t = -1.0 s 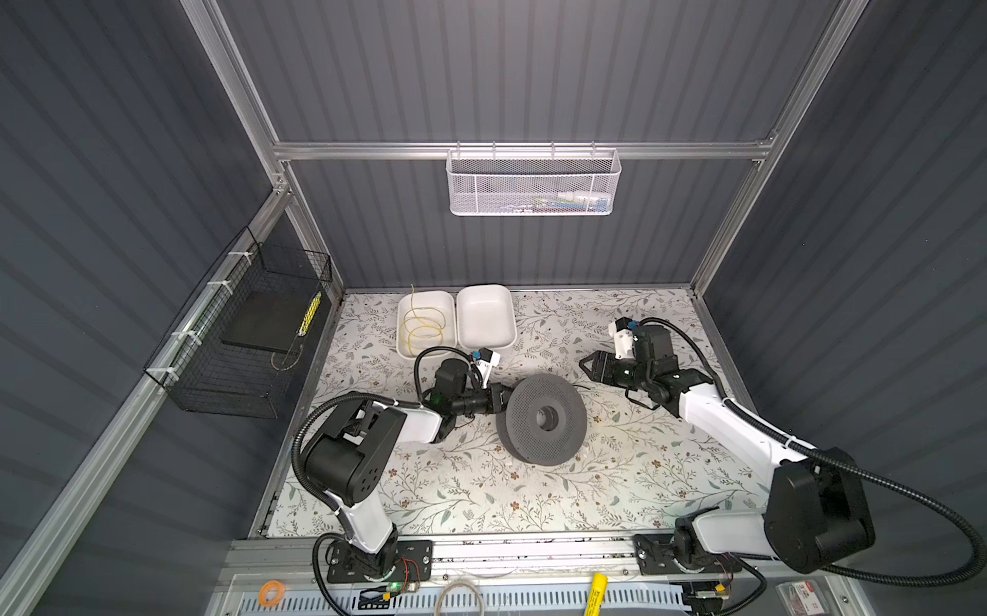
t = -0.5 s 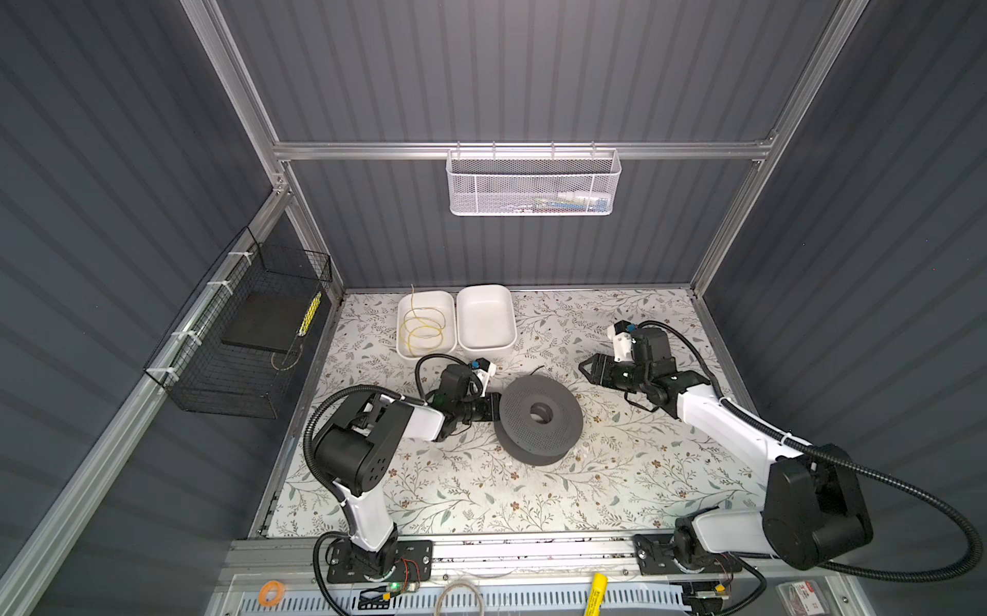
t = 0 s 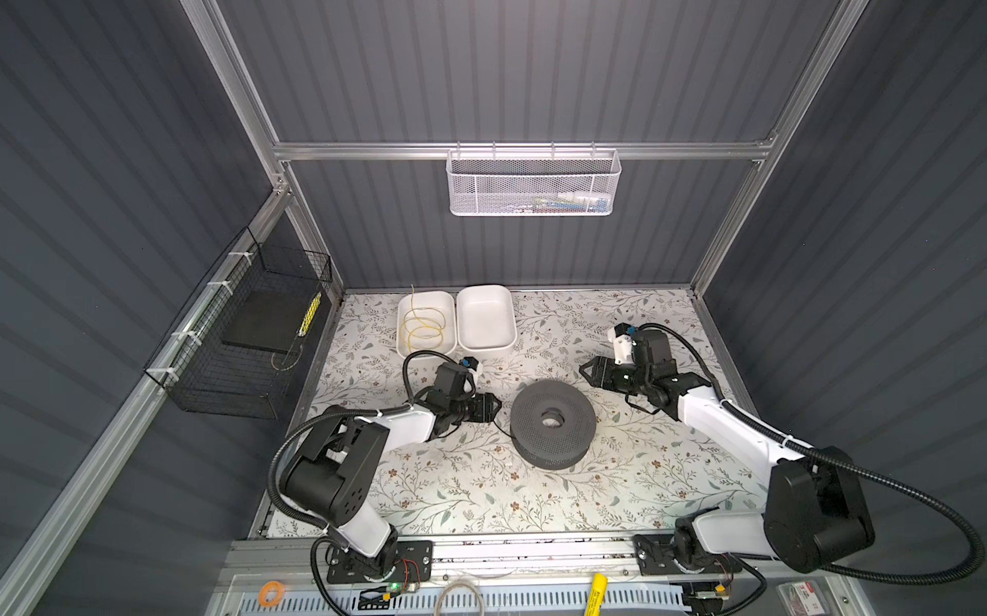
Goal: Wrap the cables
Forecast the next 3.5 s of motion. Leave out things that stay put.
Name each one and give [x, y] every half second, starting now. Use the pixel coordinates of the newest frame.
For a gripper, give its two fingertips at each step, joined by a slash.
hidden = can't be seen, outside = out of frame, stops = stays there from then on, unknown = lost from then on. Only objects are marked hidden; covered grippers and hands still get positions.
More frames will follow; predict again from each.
robot's left gripper: [482, 404]/[501, 405] [465, 372]/[493, 376] [419, 360]/[459, 360] [393, 382]/[431, 385] [387, 378]/[423, 379] stops
robot's right gripper: [580, 367]/[595, 370] [584, 365]/[600, 367] [593, 357]/[629, 353] [621, 366]/[661, 358] [636, 374]/[674, 372] [647, 358]/[684, 361] stops

